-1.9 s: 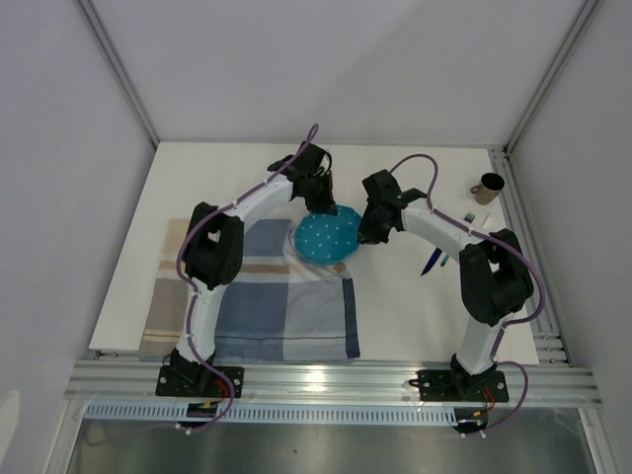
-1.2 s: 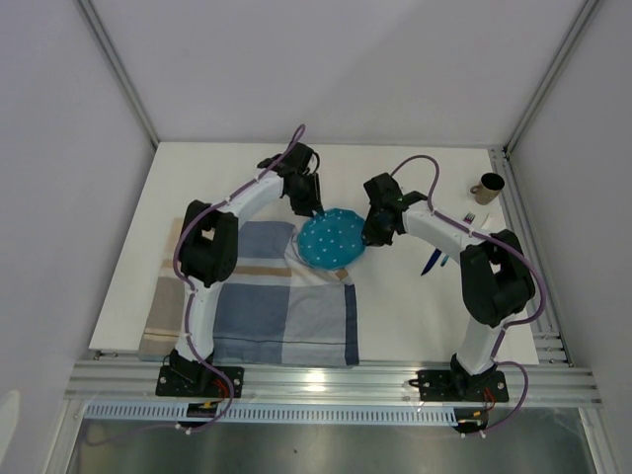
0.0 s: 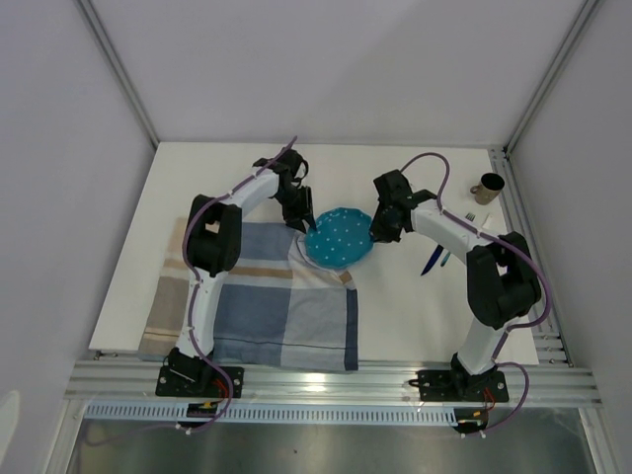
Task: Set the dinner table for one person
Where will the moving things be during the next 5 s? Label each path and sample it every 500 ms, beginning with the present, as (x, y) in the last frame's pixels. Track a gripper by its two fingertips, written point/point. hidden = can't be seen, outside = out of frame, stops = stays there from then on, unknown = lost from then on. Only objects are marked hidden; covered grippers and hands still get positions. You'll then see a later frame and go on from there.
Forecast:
teal polka-dot plate: (339, 238) (341, 238) (343, 237) (345, 237) (346, 230) (335, 232) (322, 245) (314, 259) (310, 266) (310, 266) (327, 241)
plaid cloth placemat: (253, 294) (253, 294) (254, 294) (254, 294) (254, 294) (254, 294) (254, 295) (254, 295) (254, 295) (256, 294) (275, 267)
robot's left gripper: (307, 232)/(315, 229) (311, 232)/(320, 230) (317, 232)/(317, 232) (318, 232)/(318, 232) (320, 222)/(320, 222) (306, 218)/(306, 218) (287, 246)/(287, 246) (280, 259)/(280, 259) (277, 266)/(277, 266) (277, 273)/(277, 273) (288, 256)/(288, 256)
robot's right gripper: (374, 238)/(375, 239) (374, 238)/(375, 239) (377, 239)/(378, 240) (379, 242)/(379, 242) (380, 234)/(381, 235) (370, 234)/(371, 234) (356, 248)/(356, 248) (348, 259)/(348, 259) (343, 260)/(344, 260) (342, 256)/(342, 256) (350, 234)/(350, 234)

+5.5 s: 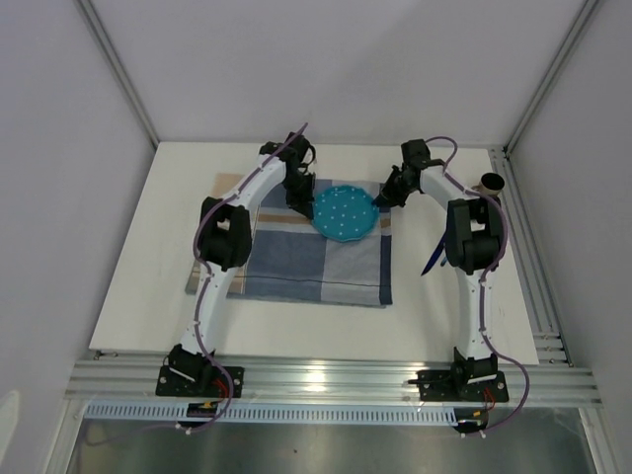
teal polka-dot plate: (345, 213) (343, 208) (346, 205) (346, 206) (345, 207) (342, 211) (340, 217) (356, 229) (372, 240) (375, 237) (375, 234)
plaid cloth placemat: (295, 239) (294, 230) (294, 225) (294, 225) (294, 225) (293, 229) (293, 235) (305, 246) (316, 254) (319, 248) (322, 244)
robot's left gripper: (314, 218)/(314, 218) (334, 221)/(334, 221) (315, 201)/(315, 201) (303, 213)/(303, 213) (290, 228)/(290, 228) (286, 225)/(286, 225) (284, 225)/(284, 225) (281, 232)/(281, 232) (285, 242)/(285, 242) (286, 251)/(286, 251) (292, 249)/(292, 249)
robot's right gripper: (375, 205)/(375, 206) (375, 202)/(375, 202) (378, 202)/(379, 203) (354, 192)/(364, 195) (314, 209)/(325, 209) (312, 221)/(320, 220) (316, 232)/(316, 232) (333, 254)/(333, 254) (343, 253)/(343, 253) (345, 243)/(345, 243) (331, 224)/(345, 221)

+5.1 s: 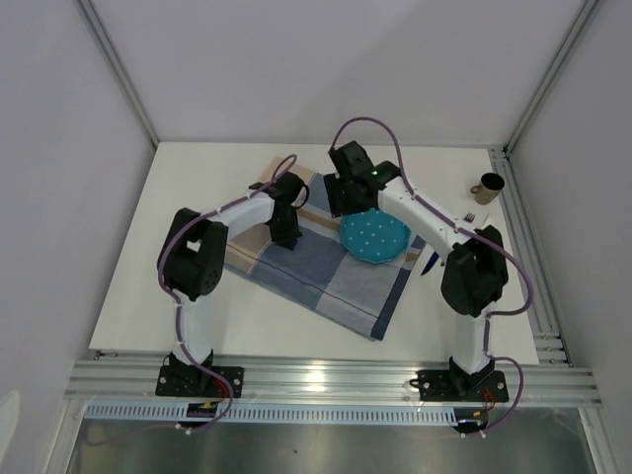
teal polka-dot plate: (375, 234) (375, 234) (375, 233) (370, 220) (364, 205) (362, 200) (362, 200) (361, 203) (360, 208) stops
plaid cloth placemat: (322, 244) (322, 244) (322, 244) (319, 234) (315, 222) (314, 218) (314, 218) (314, 226) (314, 239) (313, 247) (312, 245)
robot's left gripper: (292, 248)/(292, 248) (298, 234)/(298, 234) (299, 229)/(299, 229) (299, 229)/(299, 229) (298, 231)/(298, 231) (294, 227)/(294, 227) (246, 200)/(258, 196) (227, 212)/(249, 201) (229, 215)/(251, 204) (242, 217)/(263, 208) (281, 218)/(302, 212)
robot's right gripper: (335, 215)/(350, 212) (407, 233)/(411, 234) (407, 240)/(414, 243) (405, 236)/(407, 237) (395, 207)/(397, 207) (358, 184)/(372, 183) (307, 220)/(318, 219) (295, 237)/(304, 236) (306, 257)/(313, 256) (316, 276)/(322, 274) (314, 263)/(321, 261)

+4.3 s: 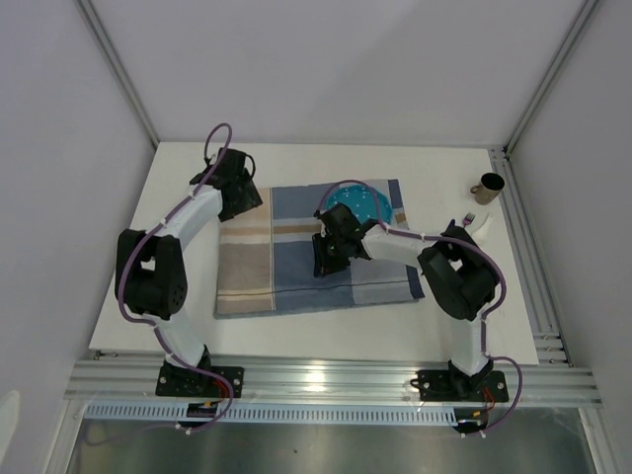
robot's left gripper: (234, 216)/(255, 206) (266, 219)/(287, 212) (294, 209)/(318, 203) (322, 216)/(344, 213) (319, 221)/(337, 218) (323, 222)/(340, 220) (326, 223)/(342, 221) (327, 225)/(332, 224) (327, 224)/(329, 224) (328, 223)/(329, 223) (327, 218)/(328, 218)
robot's right gripper: (317, 277)/(324, 276) (310, 270)/(315, 269) (347, 204)/(357, 204) (385, 204)/(394, 206) (384, 205)/(391, 207) (387, 206)/(395, 208) (385, 211)/(392, 213) stops

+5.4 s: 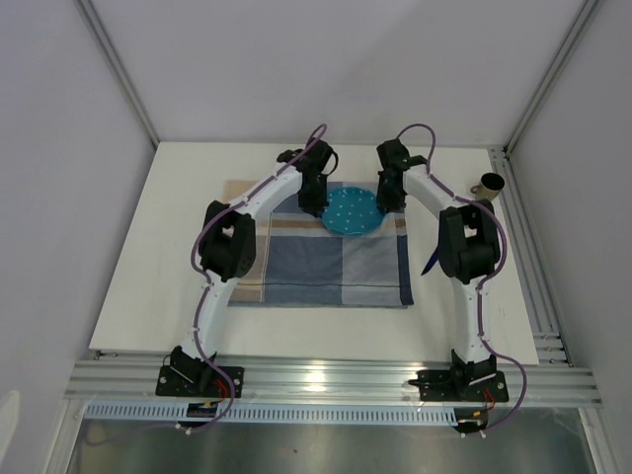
teal polka-dot plate: (353, 210) (334, 219) (315, 228) stops
robot's left gripper: (320, 217)/(321, 216) (303, 219)/(304, 219) (302, 223)/(302, 223) (300, 226)/(300, 226) (301, 198)/(301, 198) (295, 171)/(325, 177) (314, 193)/(339, 200) (377, 234)/(392, 242) (354, 225)/(377, 232) (280, 208)/(307, 206) (275, 228)/(300, 227)
robot's right gripper: (382, 211)/(385, 212) (365, 214)/(368, 214) (339, 216)/(339, 216) (338, 215)/(338, 215) (360, 197)/(362, 197) (371, 178)/(381, 176) (395, 181)/(405, 181) (432, 195)/(442, 198) (436, 223)/(444, 227) (390, 206)/(398, 209) (346, 211)/(353, 212)

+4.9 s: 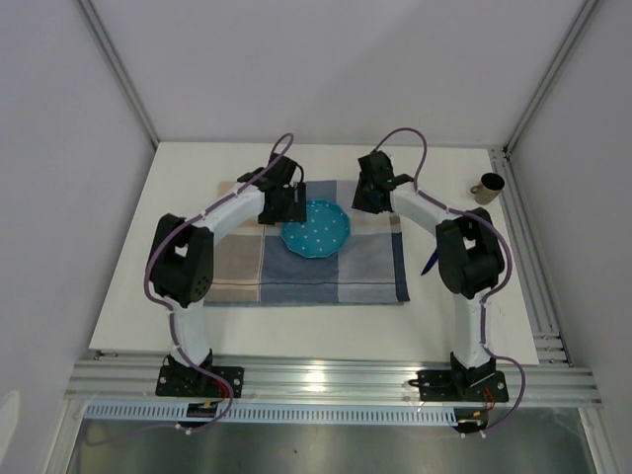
teal polka-dot plate: (315, 228) (315, 228) (315, 228) (315, 228) (315, 228) (313, 228) (308, 227) (304, 227) (301, 229) stops
robot's left gripper: (275, 223)/(301, 222) (273, 236)/(295, 235) (283, 237)/(294, 236) (283, 237)/(287, 236) (284, 236)/(286, 235) (284, 235)/(284, 235) (277, 232)/(277, 232) (267, 232)/(267, 232) (268, 235)/(268, 235) stops
robot's right gripper: (356, 206)/(363, 208) (345, 215)/(351, 216) (347, 216)/(349, 217) (347, 217)/(349, 218) (347, 223)/(348, 224) (348, 223)/(348, 223) (343, 224)/(343, 224) (334, 221)/(335, 221) (334, 221)/(334, 221) stops

